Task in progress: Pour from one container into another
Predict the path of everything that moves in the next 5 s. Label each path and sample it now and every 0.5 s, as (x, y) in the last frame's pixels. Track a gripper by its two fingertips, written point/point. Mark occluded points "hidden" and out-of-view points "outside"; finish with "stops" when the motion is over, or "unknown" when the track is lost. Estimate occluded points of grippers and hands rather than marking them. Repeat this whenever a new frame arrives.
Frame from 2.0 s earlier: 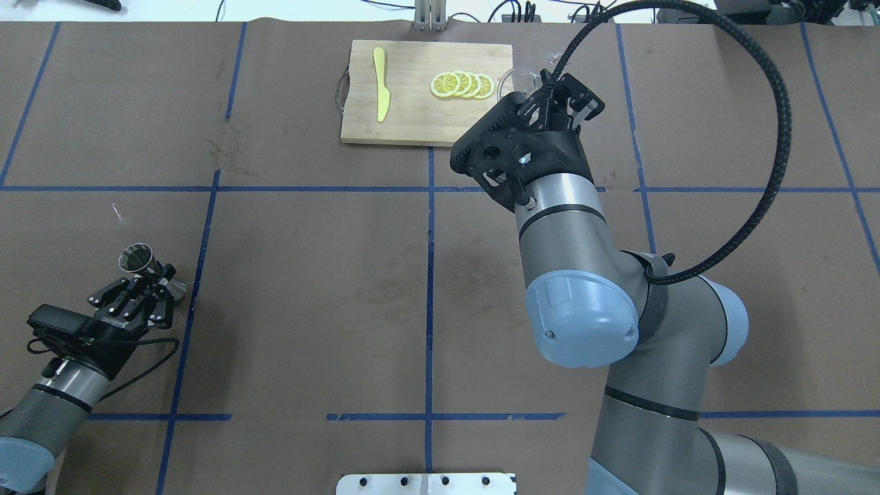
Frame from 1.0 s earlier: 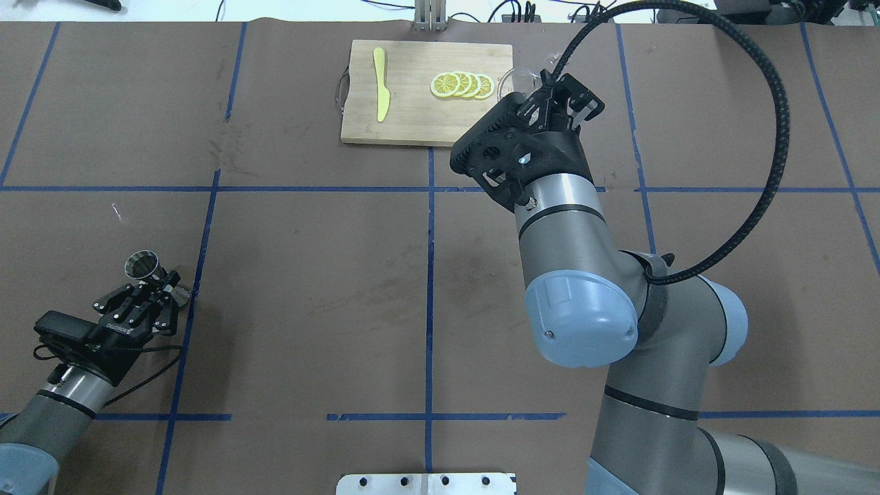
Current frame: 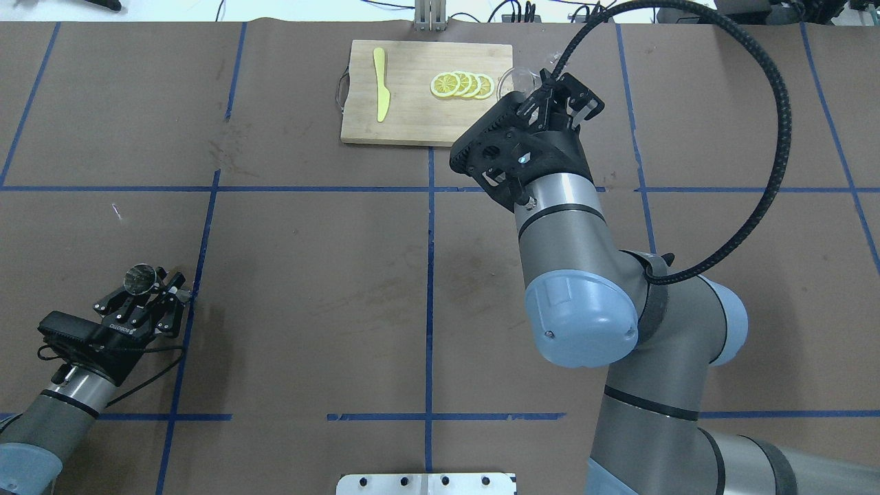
robot's left gripper: (165, 269)/(183, 274) (159, 267)/(185, 274) (135, 261)/(184, 273) (123, 251)/(173, 264) (112, 236)/(163, 255) (97, 187)/(147, 218) (38, 145)/(84, 183) outside outside outside outside

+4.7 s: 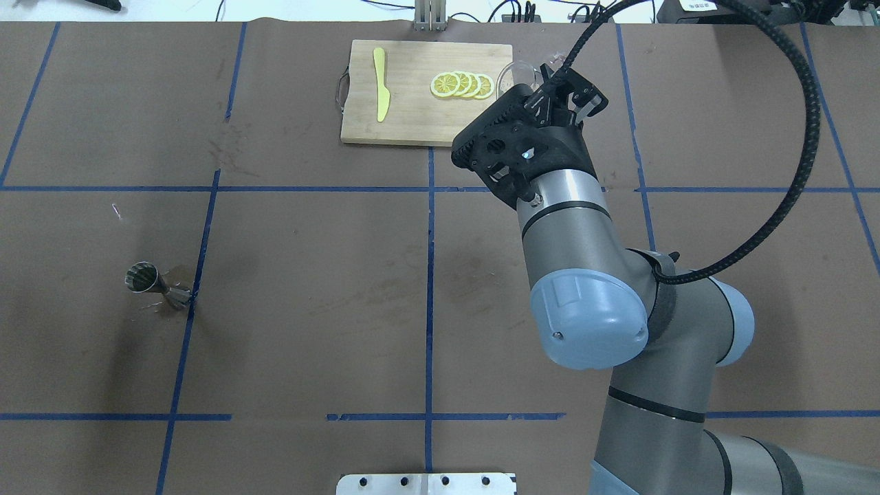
clear glass cup: (520, 84) (519, 84) (524, 87) (551, 99) (595, 128) (627, 161) (640, 201) (650, 230) (665, 245) (683, 262) (686, 275)
robot's right gripper: (516, 98)/(548, 71) (515, 97)/(546, 70) (514, 100)/(546, 73) (544, 113)/(580, 92) (591, 135)/(629, 120) (607, 176)/(644, 171) (622, 213)/(657, 211) (628, 231)/(662, 232) (644, 242)/(676, 243) (669, 255)/(699, 254) (669, 267)/(698, 266)

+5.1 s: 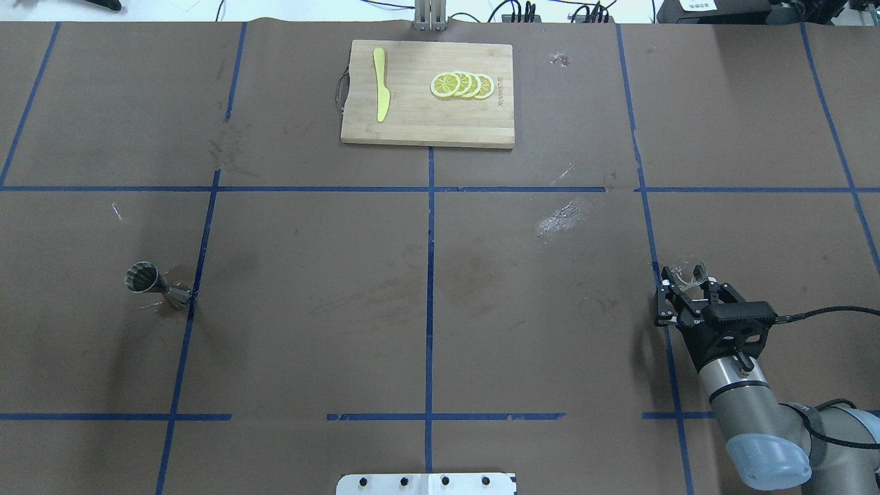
robot's right gripper: (667, 270)/(695, 269) (660, 275)/(688, 273) (658, 276)/(686, 274) (652, 276)/(686, 274) (644, 280)/(696, 277) (643, 279)/(695, 276) (640, 279)/(692, 276) (637, 280)/(689, 277) (643, 278)/(695, 274) (651, 266)/(706, 260) (676, 222)/(732, 213)

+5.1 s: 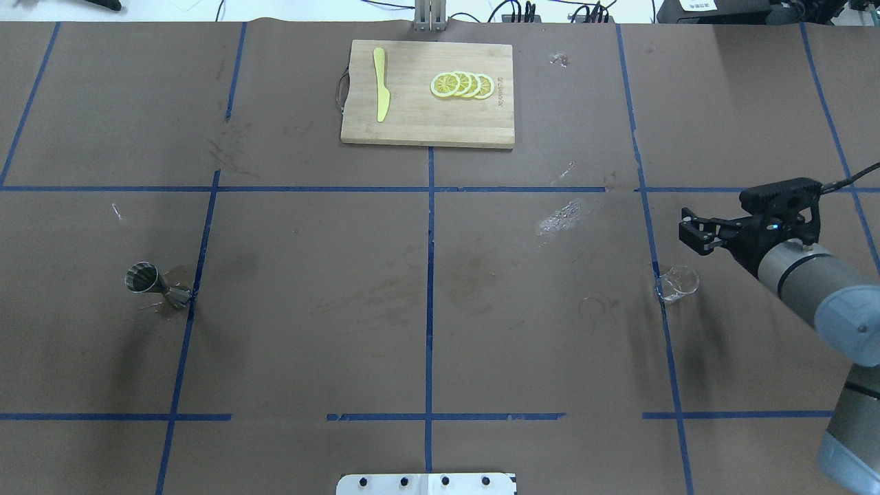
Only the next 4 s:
robot's right gripper: (691, 212)/(747, 200) (817, 182)/(874, 163) outside outside outside outside outside stops

